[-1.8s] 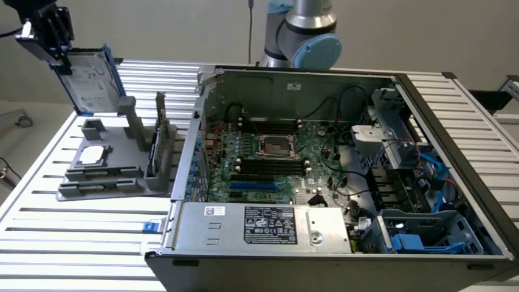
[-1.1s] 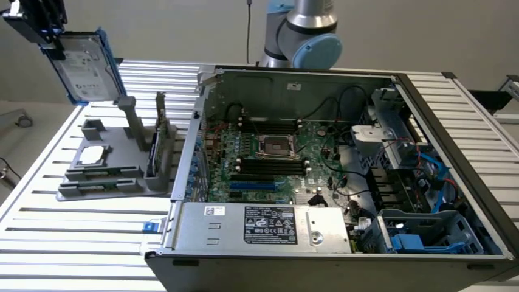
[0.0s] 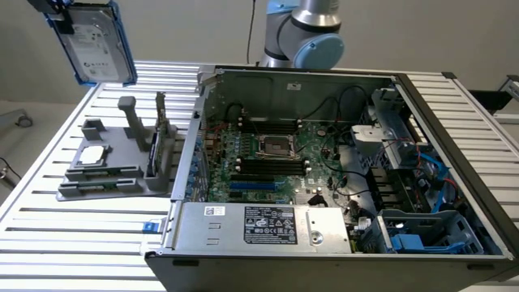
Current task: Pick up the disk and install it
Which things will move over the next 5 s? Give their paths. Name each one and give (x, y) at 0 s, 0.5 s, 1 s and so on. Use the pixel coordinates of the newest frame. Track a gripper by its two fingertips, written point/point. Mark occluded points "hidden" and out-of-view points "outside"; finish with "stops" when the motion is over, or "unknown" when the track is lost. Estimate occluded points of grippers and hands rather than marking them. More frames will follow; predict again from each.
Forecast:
hard disk in blue caddy: (93, 44) (102, 38) (112, 33) (123, 28) (135, 21) (147, 14) (157, 10) (168, 12) (181, 14) (195, 17) (209, 19)
gripper: (74, 31)/(70, 37) (82, 23)/(78, 29) (94, 19)/(90, 25) (105, 14)/(102, 20) (115, 7)/(112, 13) outside/(122, 2) outside outside outside/(158, 1) outside/(172, 3) outside/(187, 5)

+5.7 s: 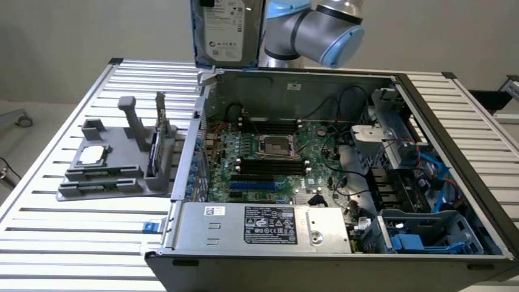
hard disk in blue caddy: (228, 22) (241, 24) (255, 27) (267, 29) (278, 32) (289, 35) (300, 38) (311, 41) (322, 44) (334, 48) (345, 51)
gripper: (208, 2)/(208, 9) (221, 5)/(222, 12) (234, 7)/(235, 15) (247, 10)/(248, 18) (257, 13)/(259, 21) (267, 16)/(269, 24) (277, 19)/(280, 28) (288, 23)/(291, 31) (299, 26)/(303, 35) (310, 30)/(314, 39) (322, 33)/(326, 43)

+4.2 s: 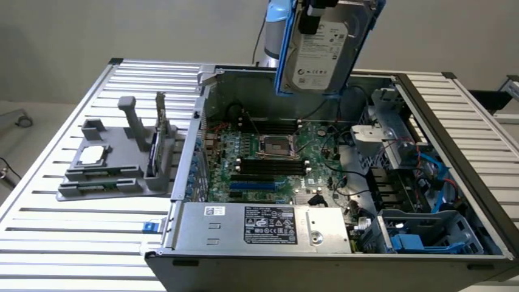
hard disk in blue caddy: (327, 45) (338, 49) (349, 52) (358, 56) (367, 59) (376, 62) (388, 68) (401, 73) (412, 79) (423, 86) (434, 94)
gripper: (303, 28)/(307, 37) (315, 31)/(319, 40) (326, 35)/(330, 44) (335, 39)/(340, 49) (343, 43)/(349, 53) (351, 47)/(357, 58) (364, 51)/(371, 63) (377, 56)/(385, 68) (386, 61)/(394, 74) (395, 68)/(404, 81) (406, 76)/(416, 90)

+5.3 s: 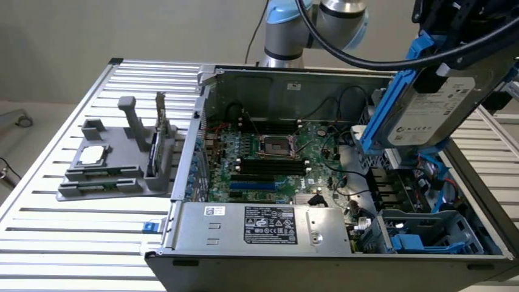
hard disk in blue caddy: (440, 99) (451, 109) (461, 118) (471, 128) (477, 137) (479, 145) (482, 154) (484, 163) (482, 170) (477, 174) (477, 175)
gripper: (412, 80)/(423, 95) (423, 88)/(434, 104) (434, 96)/(447, 113) (446, 105)/(459, 122) (458, 113)/(472, 132) (469, 122)/(484, 142) (476, 134)/(492, 155) (472, 143)/(487, 164) (466, 150)/(481, 170) (462, 154)/(477, 175) (462, 154)/(476, 175)

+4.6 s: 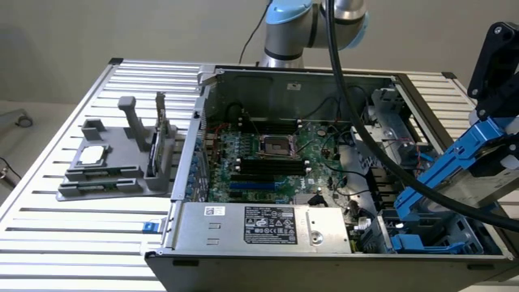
hard disk in blue caddy: (476, 175) (477, 175) (478, 174) (480, 172) (481, 171) (483, 169) (484, 168) (484, 167) (483, 166) (480, 167) (476, 168)
gripper: (462, 154)/(476, 175) (463, 154)/(477, 174) (463, 153)/(478, 174) (465, 151)/(479, 172) (468, 148)/(482, 169) (469, 147)/(484, 168) (469, 147)/(484, 168) (470, 146)/(485, 167) (468, 144)/(483, 165) (467, 143)/(481, 163) (465, 147)/(478, 168)

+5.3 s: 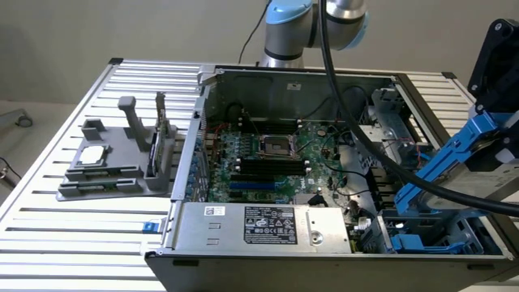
hard disk in blue caddy: (474, 169) (466, 172) (462, 174) (460, 175) (460, 175) (459, 176) (457, 179) (455, 181) (454, 183) (453, 186) (452, 187)
gripper: (461, 150)/(474, 170) (455, 154)/(466, 173) (451, 156)/(461, 175) (451, 156)/(461, 175) (451, 156)/(461, 175) (450, 157)/(461, 176) (449, 159)/(459, 178) (447, 161)/(457, 180) (446, 164)/(456, 183) (446, 166)/(456, 185) (445, 168)/(455, 187)

